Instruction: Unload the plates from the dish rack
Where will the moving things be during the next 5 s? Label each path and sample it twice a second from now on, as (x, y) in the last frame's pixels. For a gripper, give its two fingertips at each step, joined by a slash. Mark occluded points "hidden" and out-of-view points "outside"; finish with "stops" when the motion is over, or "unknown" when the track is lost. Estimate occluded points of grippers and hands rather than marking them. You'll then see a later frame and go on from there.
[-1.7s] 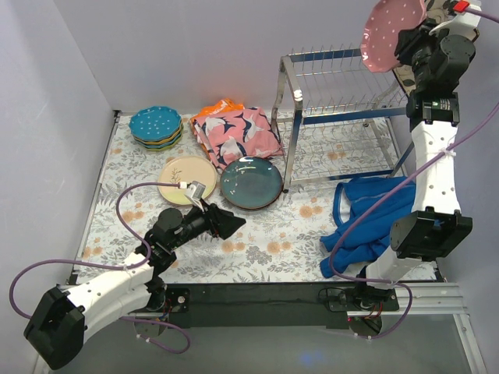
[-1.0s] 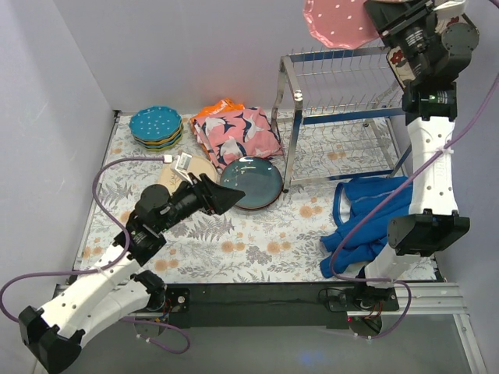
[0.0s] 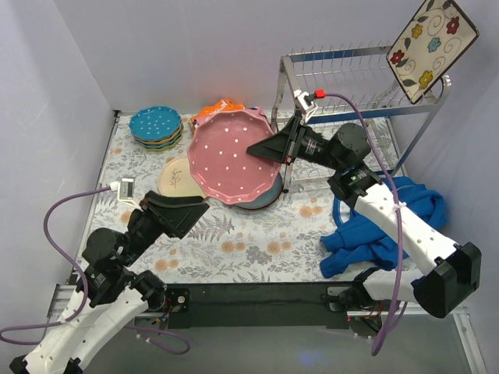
pink polka-dot plate: (235, 157) (233, 204) (243, 225) (243, 224) (223, 191) (186, 142) (151, 112) (153, 114) (154, 117) stops
robot's left gripper: (202, 196)/(208, 201) (210, 198)/(212, 198) (222, 209)/(224, 208) (226, 222)/(229, 220) (203, 194)/(205, 190) (168, 143)/(170, 139) (137, 119)/(138, 114) (139, 118)/(140, 113) (137, 122)/(141, 108) (130, 129)/(136, 115) (122, 115)/(129, 100)
robot's right gripper: (247, 148)/(247, 148) (241, 193)/(242, 192) (250, 191)/(252, 190) (276, 192)/(281, 189) (288, 201)/(302, 193) (291, 211)/(307, 200) stops

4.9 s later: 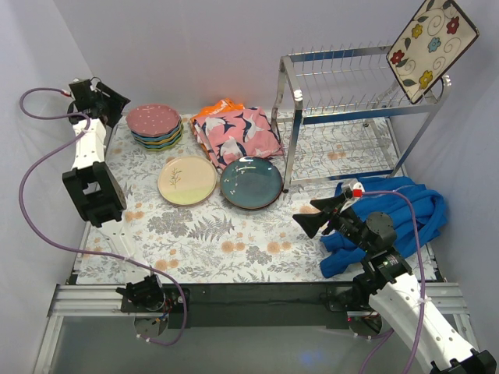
square floral plate: (433, 47) (433, 47) (433, 47) (433, 47) (433, 47) (433, 47) (433, 47) (433, 47) (432, 47) (427, 45) (421, 44)
robot's left gripper: (121, 115)/(129, 101) (132, 126)/(139, 112) (136, 126)/(143, 111) (204, 143)/(217, 132) (229, 185)/(243, 180) (241, 217)/(256, 221) (234, 211)/(250, 214) stops
robot's right gripper: (294, 214)/(310, 201) (294, 214)/(310, 201) (294, 211)/(311, 200) (297, 207)/(316, 198) (315, 176)/(340, 173) (363, 114)/(398, 119) (431, 57)/(470, 69) (434, 51)/(467, 64) (434, 39)/(464, 52) (426, 41)/(453, 53) (425, 40)/(443, 46)

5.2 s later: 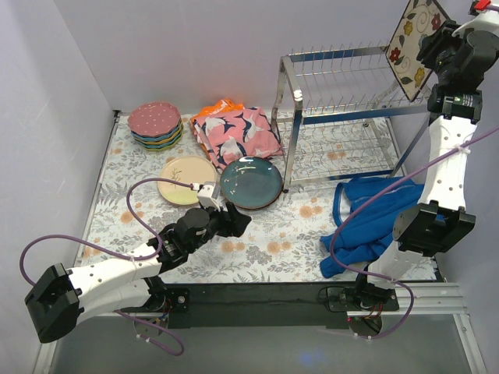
square floral plate: (418, 43) (418, 42) (421, 40) (420, 33) (416, 23) (395, 19) (363, 47) (324, 121) (285, 156) (246, 192) (207, 223)
robot's left gripper: (233, 214)/(250, 217) (233, 215)/(250, 218) (233, 215)/(250, 217) (232, 215)/(249, 218) (231, 214)/(249, 217) (235, 211)/(251, 213) (230, 203)/(242, 205) (200, 194)/(212, 198) (199, 199)/(214, 202) (199, 202)/(214, 205) (193, 199)/(205, 205)
robot's right gripper: (424, 38)/(437, 41) (430, 39)/(433, 40) (433, 38)/(436, 38) (439, 24)/(442, 25) (433, 21)/(435, 23) (413, 17)/(414, 19) (385, 46)/(385, 48) (347, 124)/(346, 124) (304, 184)/(304, 184) (265, 229)/(266, 229) (215, 203)/(216, 203)

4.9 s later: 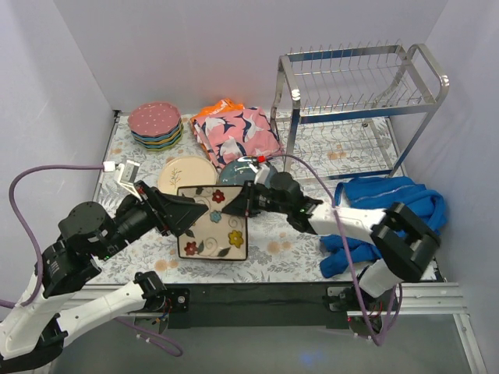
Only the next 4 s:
square floral plate: (212, 223) (172, 226) (132, 229) (123, 228) (126, 227) stops
robot's left gripper: (195, 199)/(208, 204) (172, 203)/(180, 210) (165, 205)/(172, 212) (162, 201)/(171, 206) (160, 199)/(170, 204) (168, 193)/(180, 197) (188, 186)/(207, 186) (213, 193)/(235, 195) (224, 208)/(241, 214)
robot's right gripper: (223, 208)/(224, 208) (168, 187)/(169, 187) (139, 216)/(141, 216) (139, 216)/(142, 217) (142, 220)/(149, 221) (152, 225)/(162, 224) (171, 234)/(186, 227) (236, 243)/(255, 230) (280, 208)/(306, 201)

